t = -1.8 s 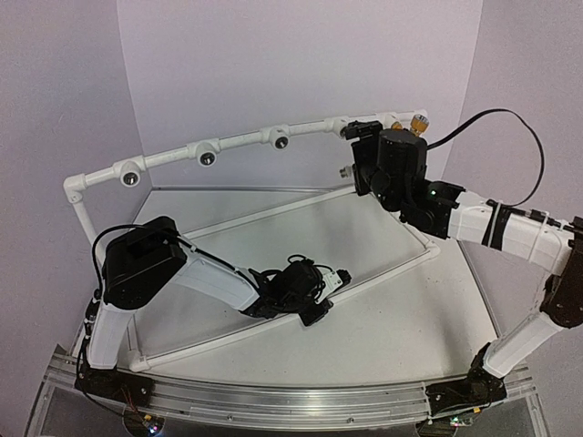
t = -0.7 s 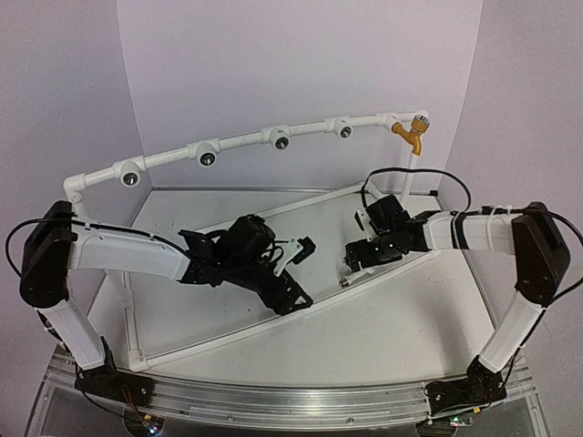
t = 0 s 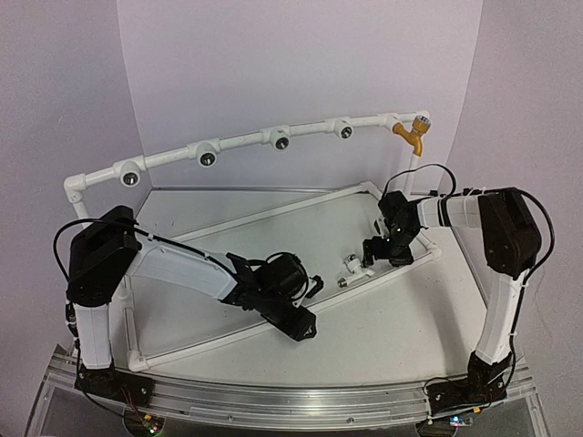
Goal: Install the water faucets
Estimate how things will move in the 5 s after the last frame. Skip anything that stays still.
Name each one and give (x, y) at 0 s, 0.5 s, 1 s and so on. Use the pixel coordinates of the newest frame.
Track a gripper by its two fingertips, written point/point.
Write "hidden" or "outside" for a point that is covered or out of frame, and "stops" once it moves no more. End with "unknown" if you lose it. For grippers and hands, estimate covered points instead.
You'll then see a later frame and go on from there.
white faucet with chrome knob: (354, 271) (347, 273) (344, 268) (344, 267) (339, 257) (320, 225) (305, 220) (305, 217) (305, 214) (304, 210) (306, 208)
white PVC pipe frame: (253, 226) (262, 208) (266, 200) stops
left gripper: (314, 335)/(310, 322) (291, 315)/(293, 304) (277, 318)/(277, 311) (284, 282)/(285, 277) (282, 251)/(282, 245) (297, 230)/(297, 226) (291, 230)/(291, 225) (286, 227)/(286, 222) (282, 224)/(282, 219) (278, 221)/(278, 216) (280, 219)/(280, 214)
right gripper: (365, 266)/(367, 257) (361, 283)/(366, 271) (351, 271)/(354, 260) (338, 264)/(344, 256) (333, 256)/(339, 249) (314, 221)/(314, 214) (297, 217)/(297, 209) (299, 217)/(300, 210) (302, 217)/(302, 211) (304, 218)/(305, 211) (291, 224)/(296, 215)

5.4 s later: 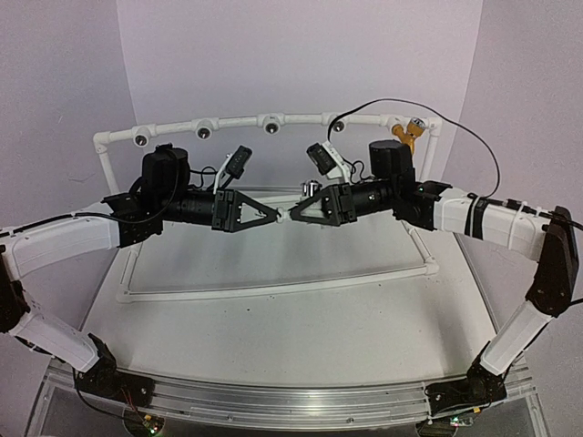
white faucet with chrome knob: (306, 207) (307, 214) (346, 198) (347, 186) (329, 201) (325, 203) (322, 206) (318, 208) (327, 200) (340, 179) (351, 162)
left gripper: (280, 218)/(280, 214) (280, 222)/(280, 217) (278, 226)/(277, 221) (288, 254)/(288, 248) (286, 226)/(291, 218) (289, 225)/(293, 217) (291, 224)/(296, 216) (293, 223)/(298, 215) (287, 224)/(293, 214) (293, 255)/(296, 247) (303, 291)/(303, 285)
right gripper: (289, 215)/(292, 209) (289, 218)/(291, 213) (329, 204)/(332, 198) (330, 193)/(334, 188) (315, 209)/(319, 204) (314, 213)/(317, 207) (313, 217)/(316, 211) (312, 220)/(314, 214) (319, 211)/(323, 204) (334, 189)/(339, 183) (347, 171)/(353, 165)

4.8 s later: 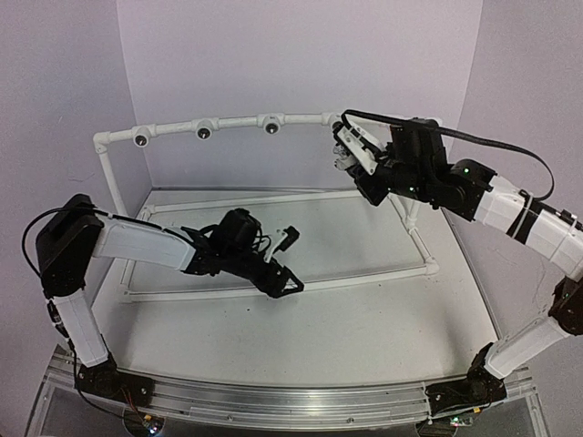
white faucet with chrome knob: (351, 160) (351, 164) (352, 167) (347, 164) (332, 149) (331, 147) (332, 146) stops
white PVC pipe frame: (266, 199) (266, 199) (266, 199) (263, 203) (257, 211) stops
left gripper: (302, 290)/(302, 285) (305, 291)/(303, 284) (307, 293)/(303, 284) (309, 296)/(304, 286) (310, 302)/(305, 292) stops
right gripper: (346, 170)/(353, 165) (349, 173)/(354, 165) (352, 176)/(355, 165) (350, 171)/(352, 158) (340, 153)/(342, 140) (340, 152)/(343, 139) (339, 151)/(343, 138) (339, 150)/(343, 137) stops

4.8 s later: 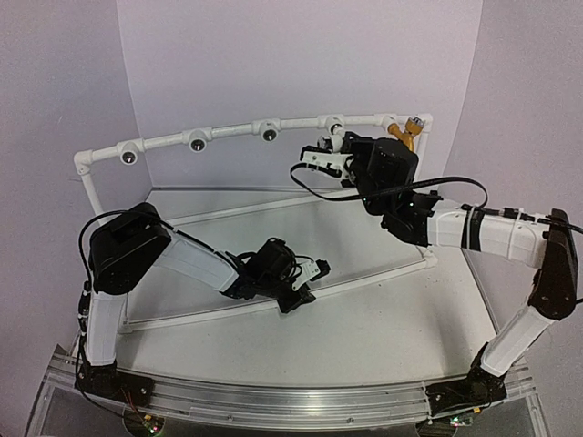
white faucet with chrome knob: (334, 142) (334, 141) (333, 140) (334, 140) (335, 139) (336, 137) (337, 136) (338, 135) (338, 134) stops

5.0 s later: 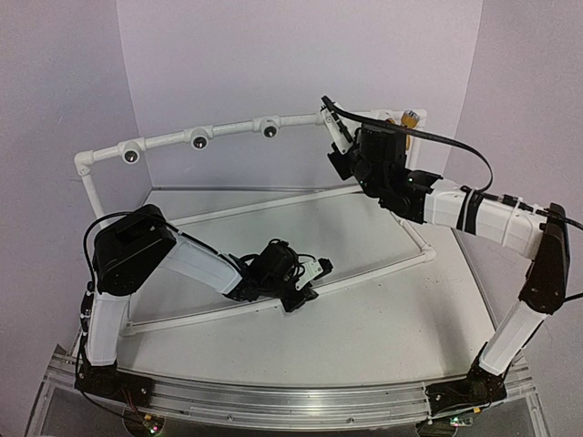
right gripper: (338, 141)/(351, 134) (337, 138)/(350, 134) (337, 136)/(350, 134) (337, 133)/(350, 134) (337, 131)/(350, 134) (338, 129)/(349, 134) (338, 127)/(349, 135) (338, 126)/(347, 135) stops

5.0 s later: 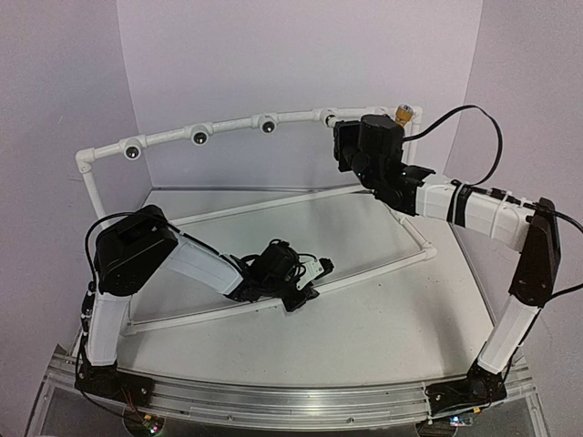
white faucet with chrome knob: (351, 127) (350, 127) (350, 127) (350, 127) (351, 132) (352, 132) (353, 130) (354, 132) (354, 136) (346, 151) (321, 186)
left gripper: (319, 295)/(313, 286) (319, 295)/(314, 286) (319, 295)/(314, 286) (320, 295)/(314, 286) (320, 296)/(315, 287) (321, 296)/(315, 287) (321, 297)/(316, 288) (322, 297)/(316, 288) (322, 297)/(316, 288) (315, 288)/(311, 278) (297, 261)/(297, 251)
right gripper: (340, 123)/(341, 135) (340, 123)/(340, 135) (341, 122)/(339, 135) (342, 122)/(339, 135) (342, 127)/(342, 138) (342, 128)/(345, 138) (342, 127)/(348, 136) (342, 127)/(351, 136) (341, 127)/(354, 137) (331, 139)/(346, 146) (303, 175)/(314, 173)

